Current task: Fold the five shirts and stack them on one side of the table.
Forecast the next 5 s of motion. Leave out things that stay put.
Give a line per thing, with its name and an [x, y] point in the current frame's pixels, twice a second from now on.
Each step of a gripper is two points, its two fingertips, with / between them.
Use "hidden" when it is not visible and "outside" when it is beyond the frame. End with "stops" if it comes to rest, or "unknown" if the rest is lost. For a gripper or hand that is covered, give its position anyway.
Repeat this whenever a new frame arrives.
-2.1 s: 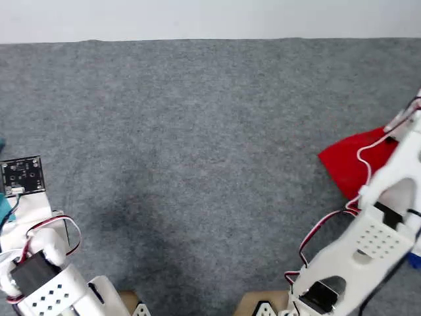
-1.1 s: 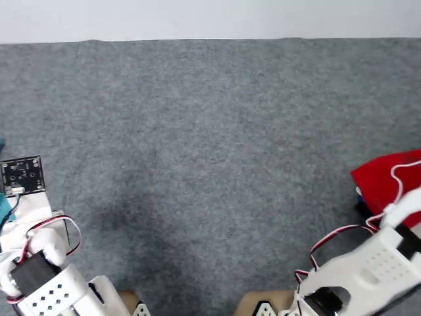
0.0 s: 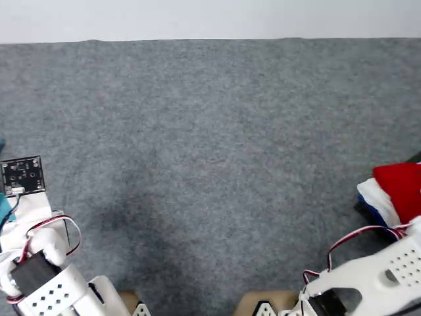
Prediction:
left gripper: [54, 240]/[46, 242] [54, 240]/[46, 242] [54, 240]/[46, 242] [54, 240]/[46, 242] [54, 240]/[46, 242] [54, 240]/[46, 242] [54, 240]/[46, 242] [54, 240]/[46, 242] [47, 232]/[39, 233] outside outside
right gripper: outside outside outside outside [402, 168]/[417, 181] [387, 173]/[405, 185] [392, 174]/[409, 186] [398, 176]/[413, 187] [378, 189]/[392, 197] [360, 202]/[374, 209] [358, 205]/[372, 212]

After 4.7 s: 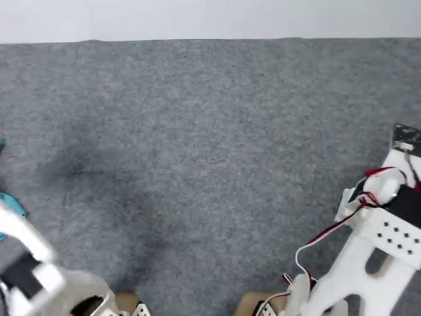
teal printed shirt: [3, 196] [3, 196] [3, 196] [3, 196] [32, 177] [101, 141] [153, 151] [167, 154] [168, 154] [168, 154] [175, 151]
left gripper: outside outside outside outside outside [107, 80]/[96, 79] [190, 98]/[153, 90] [128, 70]/[84, 70] [44, 94]/[19, 106] [7, 125]/[0, 142] [3, 128]/[0, 144]
right gripper: [358, 205]/[372, 212] [358, 205]/[372, 212] [358, 205]/[372, 212] [358, 205]/[372, 212] [358, 205]/[372, 212] [357, 207]/[371, 213] [352, 212]/[367, 218] [333, 196]/[350, 200] [271, 174]/[286, 169] [227, 166]/[239, 155] [236, 149]/[244, 141]

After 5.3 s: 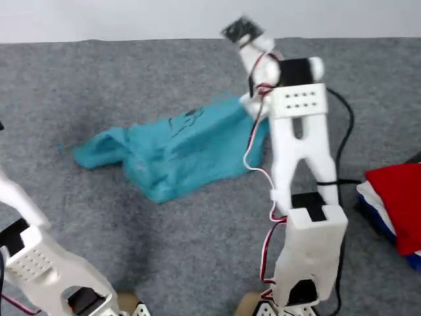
teal printed shirt: [185, 147] [179, 159] [173, 170] [168, 178] [168, 175] [164, 173] [158, 171] [151, 169] [140, 175] [128, 180] [124, 182]
left gripper: [2, 128]/[0, 145] outside outside outside [110, 190]/[84, 190] [107, 181]/[85, 183] [101, 168]/[88, 171] [96, 154]/[91, 159] [74, 173]/[70, 178] [52, 192]/[48, 197] [42, 200]/[39, 205]
right gripper: [261, 118]/[266, 115] [234, 140]/[239, 133] [207, 162]/[212, 151] [190, 178]/[195, 165] [207, 174]/[214, 162] [219, 171]/[227, 160] [225, 169]/[234, 158] [232, 167]/[241, 156] [212, 167]/[220, 155] [192, 167]/[199, 154] [161, 181]/[167, 168]

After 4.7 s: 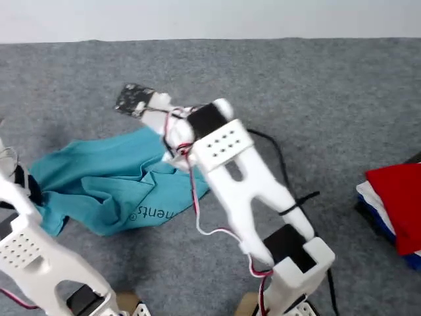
left gripper: [43, 199]/[39, 205] [41, 200]/[38, 205] [41, 200]/[38, 205] [41, 200]/[38, 205] [39, 201]/[37, 207] [28, 211]/[25, 216] [17, 221]/[13, 226] [16, 221]/[13, 226] [16, 221]/[12, 226] [15, 221]/[12, 226] [16, 216]/[12, 221]
right gripper: [184, 167]/[191, 154] [146, 190]/[151, 178] [128, 200]/[131, 189] [137, 190]/[140, 183] [167, 147]/[172, 140] [148, 164]/[158, 153] [119, 197]/[133, 184] [116, 215]/[130, 203] [116, 216]/[129, 204] [112, 222]/[122, 213] [133, 202]/[139, 196]

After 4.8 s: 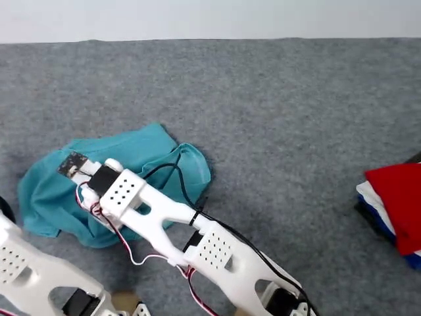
teal printed shirt: [115, 186] [138, 166] [159, 151] [179, 152] [187, 152] [184, 153] [182, 154] [192, 141] [201, 129] [193, 135] [188, 159]
left gripper: [15, 221]/[12, 226] [17, 209]/[12, 213] [23, 190]/[19, 194] [99, 181]/[91, 188] [126, 209]/[118, 205] [121, 208]/[114, 205] [115, 207]/[109, 205] [110, 160]/[104, 165] [99, 122]/[92, 125] [48, 97]/[29, 89] [27, 96]/[4, 87]
right gripper: [114, 224]/[120, 219] [162, 167]/[168, 163] [206, 124]/[213, 120] [238, 129]/[245, 126] [249, 130]/[255, 128] [244, 130]/[251, 128] [240, 131]/[247, 128] [263, 116]/[270, 114] [303, 97]/[310, 94] [337, 97]/[353, 92] [368, 112]/[388, 104]

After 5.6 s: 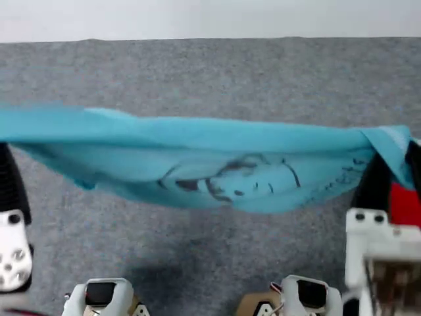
teal printed shirt: [214, 158] [191, 190] [201, 182] [198, 170] [195, 158] [194, 159] [195, 170] [197, 180] [197, 186] [197, 189] [196, 191]
left gripper: [2, 140]/[0, 136] [24, 122]/[0, 115] [120, 99]/[113, 97] [125, 85]/[118, 84] [130, 71]/[123, 70] [131, 81]/[125, 79] [131, 104]/[125, 104] [134, 132]/[129, 136] [134, 173]/[131, 178] [126, 203]/[123, 208] [120, 215]/[118, 220]
right gripper: [383, 152]/[409, 143] [365, 142]/[387, 133] [303, 124]/[310, 122] [297, 108]/[304, 106] [291, 92]/[298, 89] [287, 93]/[293, 90] [284, 108]/[290, 105] [284, 132]/[289, 128] [284, 156]/[289, 152] [279, 185]/[285, 180] [275, 196]/[281, 191]

